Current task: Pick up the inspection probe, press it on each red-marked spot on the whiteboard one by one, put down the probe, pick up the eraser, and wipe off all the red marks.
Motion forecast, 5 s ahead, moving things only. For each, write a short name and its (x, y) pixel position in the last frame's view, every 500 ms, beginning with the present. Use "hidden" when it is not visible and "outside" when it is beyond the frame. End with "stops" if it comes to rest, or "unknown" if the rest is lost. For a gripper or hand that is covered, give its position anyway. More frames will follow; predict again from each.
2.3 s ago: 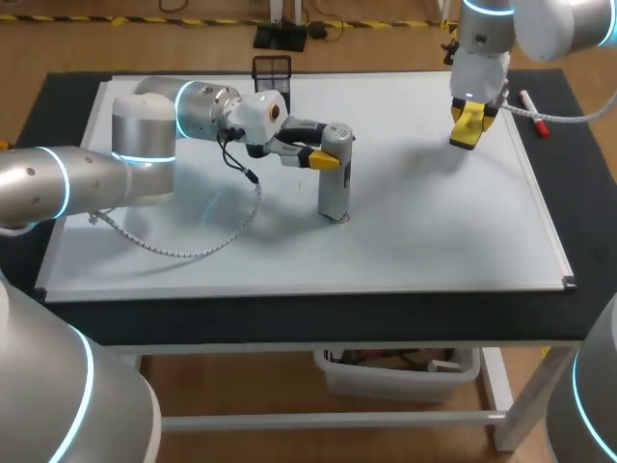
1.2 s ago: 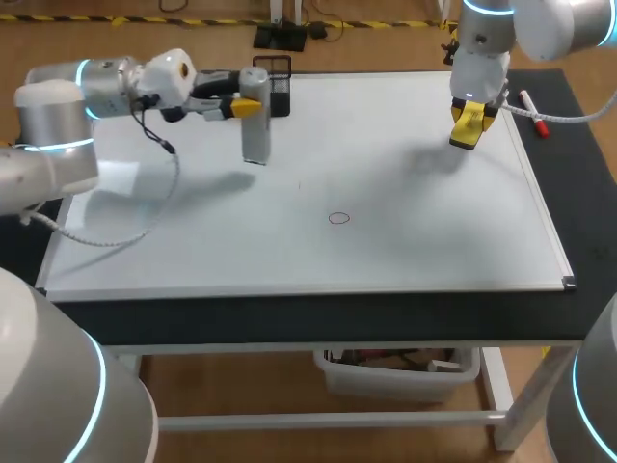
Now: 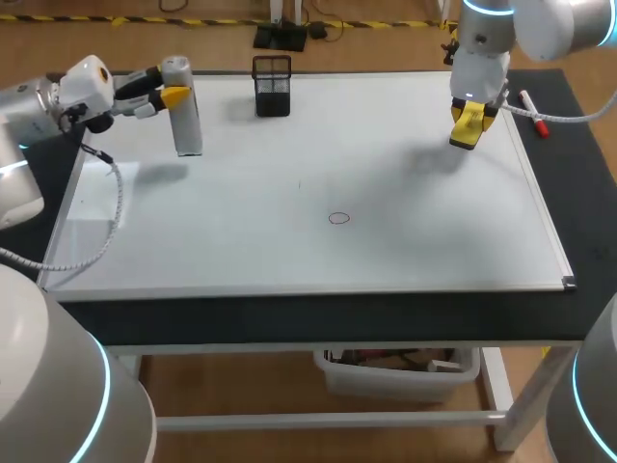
yellow eraser: (470, 124) (463, 126) (456, 128) (428, 139) (394, 157) (361, 177) (340, 192) (328, 204) (327, 210) (335, 210) (348, 207)
robot's right gripper: (473, 122) (473, 122) (462, 123) (430, 131) (393, 153) (361, 173) (334, 190) (326, 201) (327, 207) (336, 206) (355, 205)

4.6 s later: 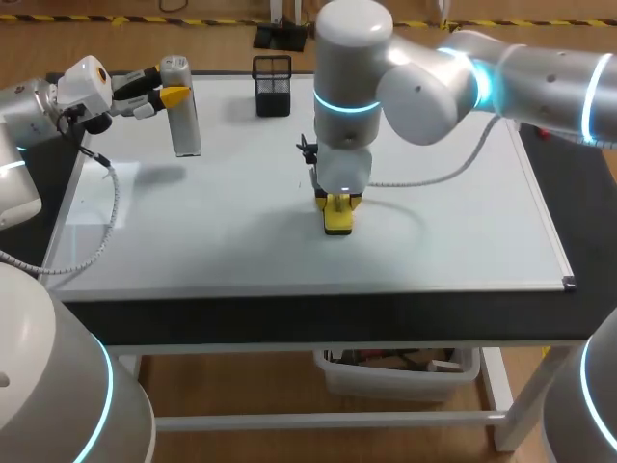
yellow eraser: (337, 209) (350, 207) (349, 198) (324, 206) (320, 214) (334, 212) (351, 208) (362, 194) (370, 174) (376, 155) (376, 136)
robot's right gripper: (339, 206) (357, 204) (351, 193) (323, 200) (318, 210) (335, 209) (357, 206) (368, 181) (378, 154) (377, 154) (377, 131)

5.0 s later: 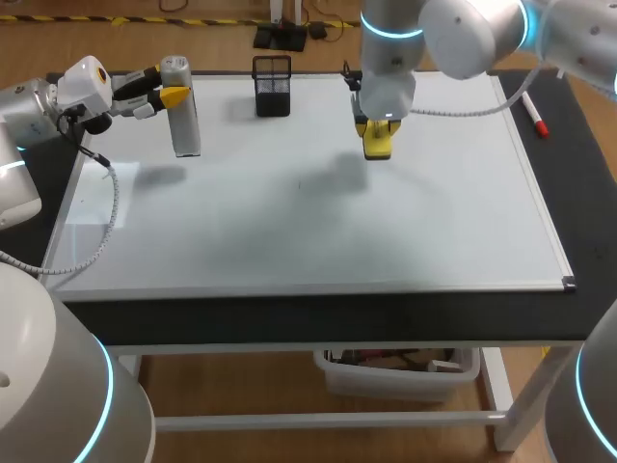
yellow eraser: (376, 136) (364, 118) (352, 106) (342, 101) (339, 101) (340, 102) (342, 104) stops
robot's right gripper: (377, 131) (364, 111) (350, 101) (343, 96) (340, 97) (342, 98) (344, 99) (345, 102) (348, 96) (354, 81) (372, 67)

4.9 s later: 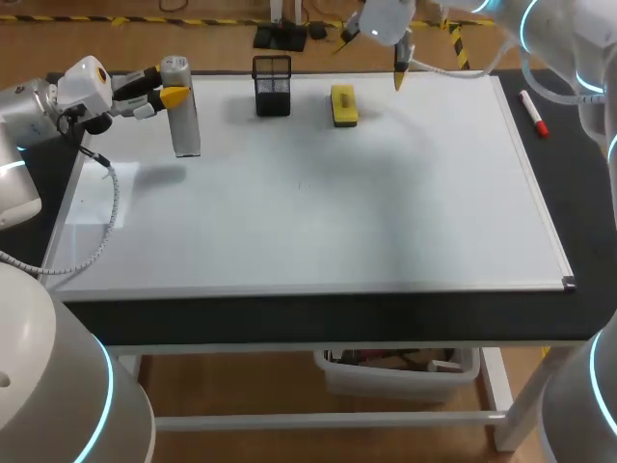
grey inspection probe: (181, 106) (181, 106) (181, 106) (181, 106) (195, 85) (212, 58) (234, 32) (248, 30) (261, 28) (275, 26) (274, 34)
robot's left gripper: (179, 78) (179, 78) (179, 78) (179, 78) (186, 62) (212, 29) (235, 2) outside outside outside (275, 1)
robot's right gripper: (367, 71) (387, 42) (404, 25) (410, 26) stops

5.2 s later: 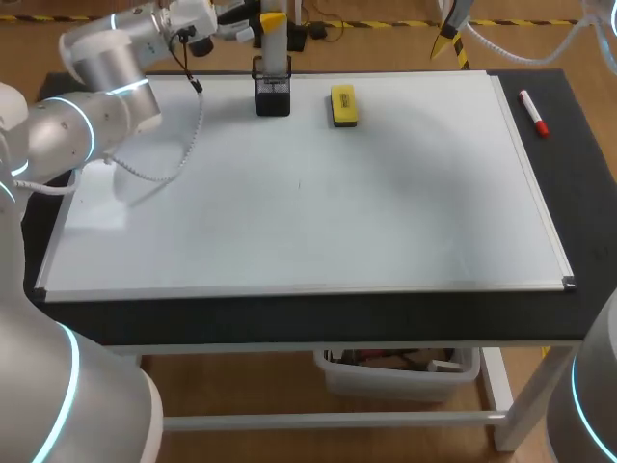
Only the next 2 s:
grey inspection probe: (274, 37) (274, 46) (273, 58) (272, 63) (272, 68)
robot's left gripper: (276, 6) (274, 16) (274, 28) stops

